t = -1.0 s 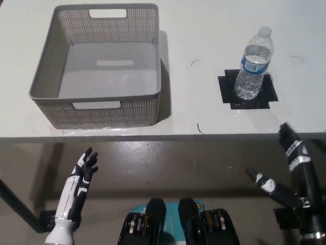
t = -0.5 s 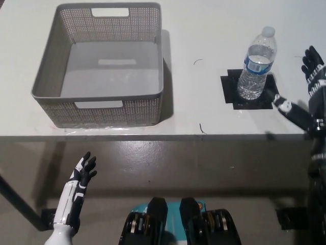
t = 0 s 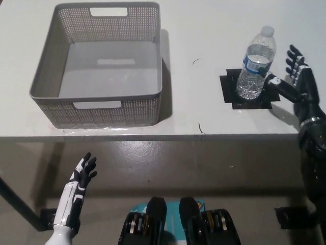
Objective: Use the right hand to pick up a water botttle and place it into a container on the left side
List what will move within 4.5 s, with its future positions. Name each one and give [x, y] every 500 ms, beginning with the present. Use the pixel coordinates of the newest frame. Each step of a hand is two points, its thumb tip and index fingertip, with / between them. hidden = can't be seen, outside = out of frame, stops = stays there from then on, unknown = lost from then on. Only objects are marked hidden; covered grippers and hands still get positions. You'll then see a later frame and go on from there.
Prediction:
clear water bottle with blue label: [255, 64] [255, 64] [239, 36] [177, 4] [114, 15] [121, 43] [112, 54] [113, 45] stops
left hand: [96, 173]/[90, 153] [99, 173]/[93, 154] [100, 175]/[95, 156] [103, 180]/[98, 161] [105, 182]/[101, 163] [107, 181]/[104, 162] [108, 183]/[108, 164] [109, 185]/[109, 166] [109, 185]/[108, 166] [99, 169]/[96, 150]
right hand: [260, 70]/[291, 46] [243, 58]/[271, 43] [227, 18]/[247, 10] [164, 0]/[183, 0] [93, 5]/[111, 1] [104, 30]/[121, 9] [108, 54]/[134, 22] [136, 50]/[162, 12] [223, 155]/[251, 115] [261, 210]/[288, 170]

